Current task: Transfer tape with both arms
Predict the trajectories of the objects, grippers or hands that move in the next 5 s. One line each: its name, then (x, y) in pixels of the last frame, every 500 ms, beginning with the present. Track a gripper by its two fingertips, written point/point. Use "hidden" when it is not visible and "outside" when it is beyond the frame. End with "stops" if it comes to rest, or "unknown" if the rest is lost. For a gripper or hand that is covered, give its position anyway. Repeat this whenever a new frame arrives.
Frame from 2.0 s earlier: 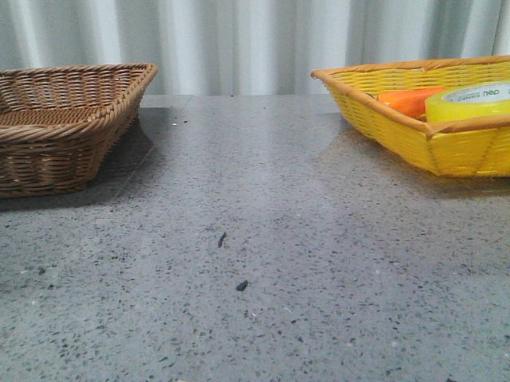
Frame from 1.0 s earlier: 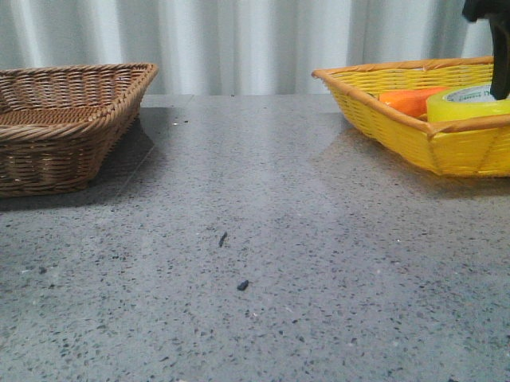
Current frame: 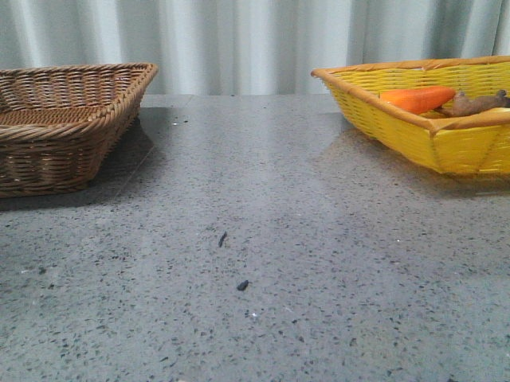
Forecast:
yellow tape roll: hidden (267, 0) (252, 107) (250, 137) (250, 137) (250, 137) (250, 137) (251, 137) (261, 113) hidden (37, 39)
left gripper: outside outside outside outside outside outside (193, 93)/(249, 75) (194, 123)/(244, 112) (209, 101)/(235, 96) outside outside
right gripper: outside outside (284, 97)/(304, 107) (275, 32)/(320, 37) outside outside outside outside outside outside outside

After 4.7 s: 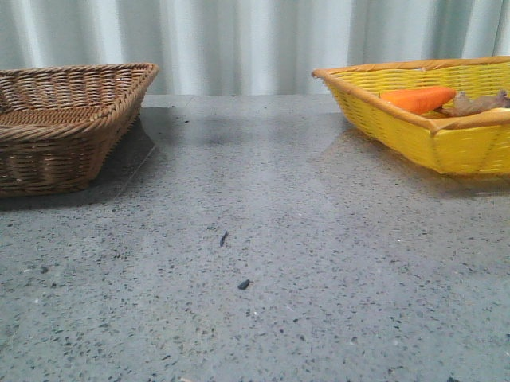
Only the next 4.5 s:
yellow tape roll: hidden (37, 39) (31, 117) stops

